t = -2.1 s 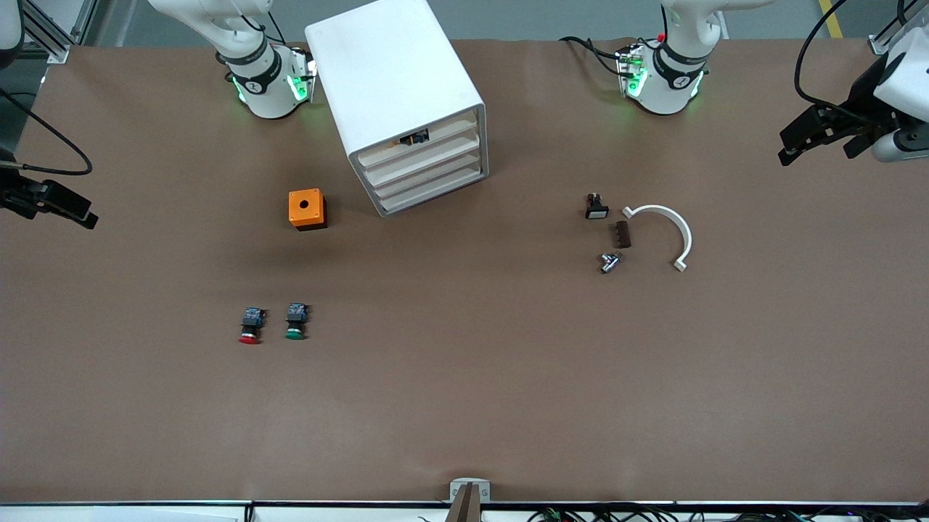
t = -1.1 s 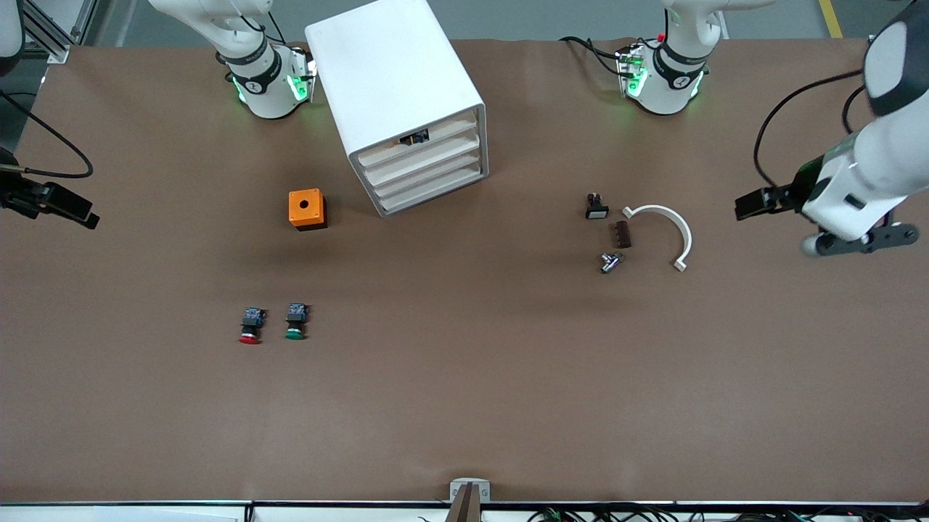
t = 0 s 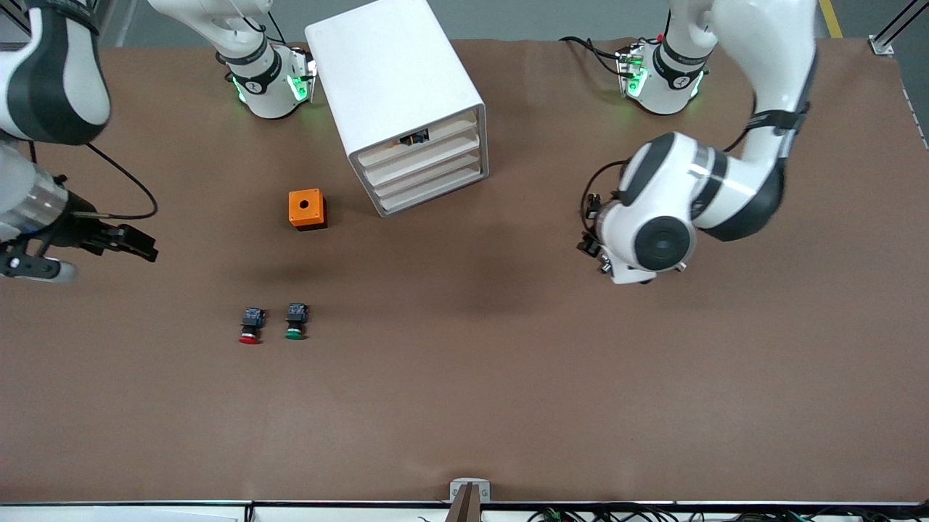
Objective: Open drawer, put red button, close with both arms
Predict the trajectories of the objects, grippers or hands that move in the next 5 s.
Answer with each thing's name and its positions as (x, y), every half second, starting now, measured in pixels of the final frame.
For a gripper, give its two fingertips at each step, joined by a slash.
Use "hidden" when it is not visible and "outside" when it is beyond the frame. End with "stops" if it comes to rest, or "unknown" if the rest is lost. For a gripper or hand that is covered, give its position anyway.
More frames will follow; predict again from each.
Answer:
red push button: (251, 325) (251, 325) (251, 325) (251, 325) (247, 324) (243, 323) (238, 322) (222, 309) (240, 277) (311, 245) (379, 220)
white drawer: (412, 141) (412, 141) (412, 141) (412, 141) (412, 141) (412, 141) (412, 141) (423, 162) (434, 184) stops
robot's left gripper: (586, 232)/(611, 195) (533, 202)/(539, 163) (495, 184)/(490, 154) (465, 184)/(457, 159) (442, 175)/(436, 156) (435, 164)/(430, 150) (434, 161)/(431, 153) (452, 197)/(451, 193) (463, 221)/(460, 207) (514, 278)/(504, 245) (565, 300)/(557, 256)
robot's right gripper: (107, 252)/(155, 258) (160, 284)/(205, 287) (201, 312)/(242, 314) (221, 317)/(259, 319) (239, 318)/(273, 321) (250, 320)/(266, 321) (241, 315)/(258, 317) (219, 294)/(236, 301) (248, 258)/(263, 271) (322, 230)/(334, 246) (397, 203)/(405, 220)

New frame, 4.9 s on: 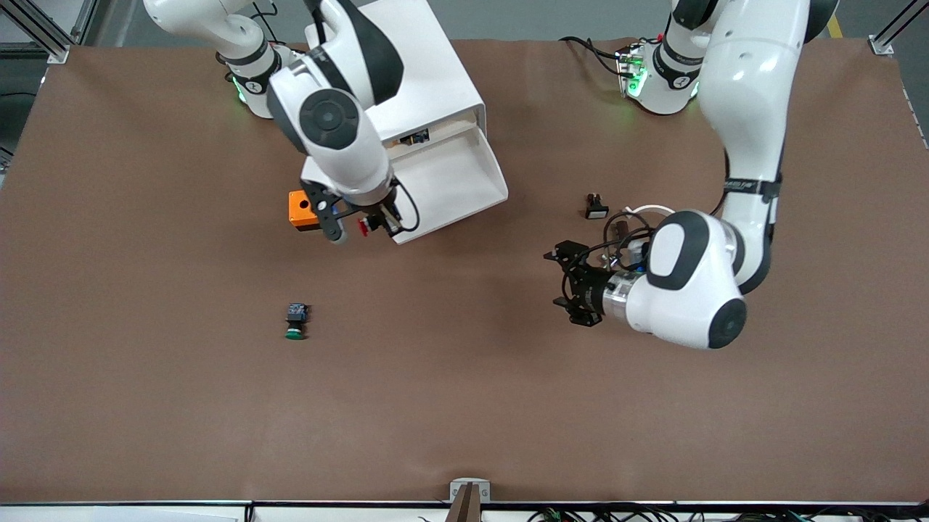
red push button: (373, 222) (403, 215) (433, 207) (434, 204) (434, 204) (434, 204) (434, 204) (434, 204) (431, 199) (418, 173) hidden
white drawer: (434, 184) (434, 184) (434, 184) (434, 184) (434, 184) (434, 184) (434, 184) (434, 184) (431, 178) (417, 151) (413, 142)
robot's left gripper: (555, 298)/(546, 257) (600, 306)/(601, 256) (601, 309)/(611, 260) (566, 297)/(586, 255) (535, 279)/(567, 246) (528, 273)/(565, 246) (499, 264)/(541, 248) (460, 261)/(500, 251) (438, 236)/(477, 226) (415, 204)/(453, 195) (406, 190)/(444, 180)
robot's right gripper: (385, 208)/(394, 224) (424, 193)/(431, 209) (440, 196)/(445, 212) (435, 193)/(446, 229) (368, 221)/(391, 258) (225, 251)/(257, 283) (120, 254)/(162, 273) (66, 229)/(116, 240) (58, 209)/(111, 219) stops

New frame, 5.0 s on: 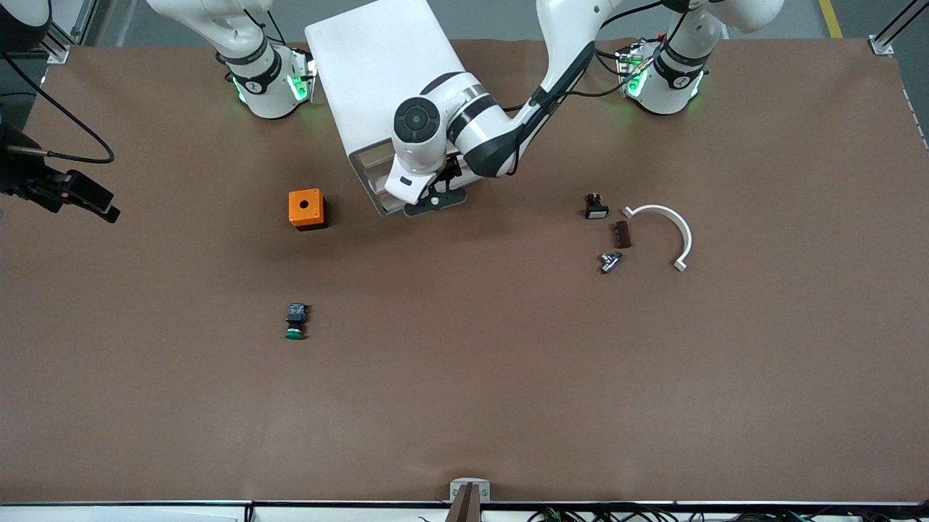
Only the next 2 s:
robot's left gripper: (407, 191)/(444, 180) (429, 228)/(466, 211) (541, 298)/(579, 270) (678, 265)/(726, 241) (772, 207)/(831, 189)

